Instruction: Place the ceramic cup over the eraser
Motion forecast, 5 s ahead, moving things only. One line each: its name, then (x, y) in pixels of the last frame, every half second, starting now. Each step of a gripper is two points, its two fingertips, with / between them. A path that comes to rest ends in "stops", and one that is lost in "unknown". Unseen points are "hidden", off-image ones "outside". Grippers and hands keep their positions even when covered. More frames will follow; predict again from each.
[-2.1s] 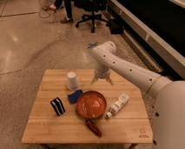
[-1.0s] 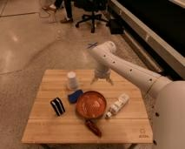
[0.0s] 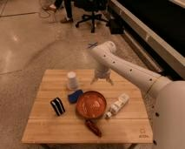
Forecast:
robot's right gripper: (109, 84)/(90, 84) (109, 84)/(90, 84) (109, 84)/(90, 84) (109, 85)/(90, 84) (109, 85)/(90, 84) (107, 83)/(88, 83) (97, 78)/(78, 79) (86, 73)/(68, 74) (81, 73)/(63, 75) (76, 74)/(59, 79) (76, 75)/(60, 80)

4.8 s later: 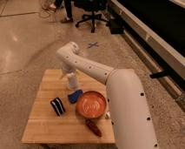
white cup: (73, 81) (73, 81) (71, 81) (73, 82) (72, 78) (68, 80) (61, 87) (56, 93) (55, 96) (54, 100) (54, 105)
robot's right gripper: (76, 74)/(59, 79) (77, 76)/(62, 81) (73, 77)/(66, 78) (71, 77)/(70, 77) (70, 73)/(69, 73) (68, 73)/(67, 74) (60, 80)/(59, 81) (54, 86)/(53, 87) (52, 90)/(51, 91) (51, 93)/(50, 94) (52, 97)/(48, 100)

